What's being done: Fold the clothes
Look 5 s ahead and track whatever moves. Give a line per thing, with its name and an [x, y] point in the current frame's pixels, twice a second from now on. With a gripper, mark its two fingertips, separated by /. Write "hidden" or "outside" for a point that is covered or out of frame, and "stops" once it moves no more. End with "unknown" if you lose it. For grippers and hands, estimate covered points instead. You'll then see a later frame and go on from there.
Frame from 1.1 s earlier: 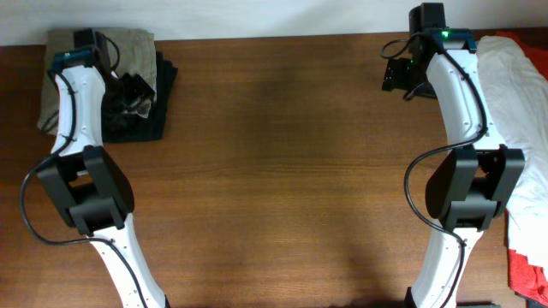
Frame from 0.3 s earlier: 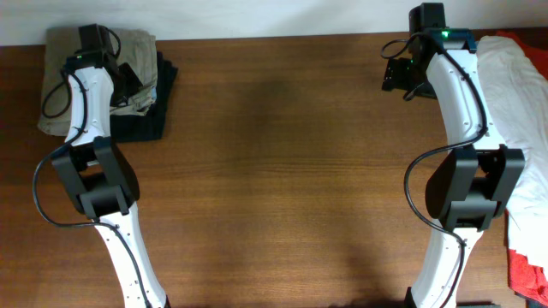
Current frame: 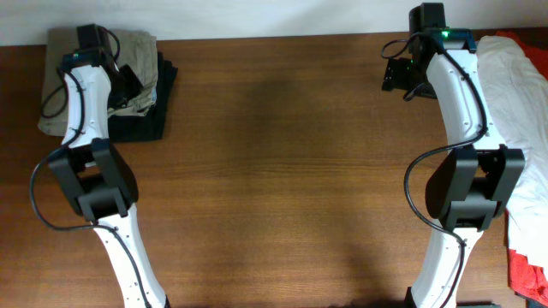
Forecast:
robot's left gripper: [126, 98]/[135, 92] [74, 51]/[114, 26] [79, 59]/[118, 33] [79, 59]/[118, 33] [79, 59]/[119, 33] [79, 59]/[119, 33] [79, 59]/[119, 33] [79, 59]/[119, 33] [80, 60]/[120, 35] [112, 90]/[160, 72] [88, 186]/[139, 165]
robot's right gripper: [393, 86]/[434, 94] [393, 86]/[434, 94] [393, 83]/[434, 91] [360, 76]/[418, 75] [391, 148]/[441, 151] [386, 181]/[428, 184] [394, 182]/[433, 188] stops

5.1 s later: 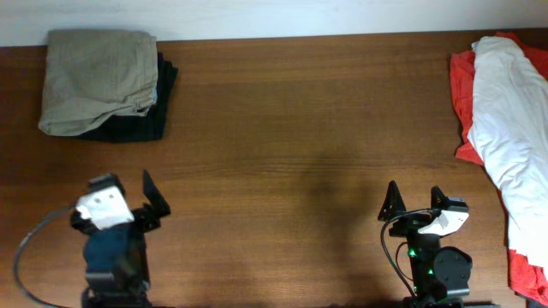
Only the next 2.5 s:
robot's left gripper: [94, 188]/[146, 171] [120, 196]/[169, 188] [122, 200]/[170, 194] stops

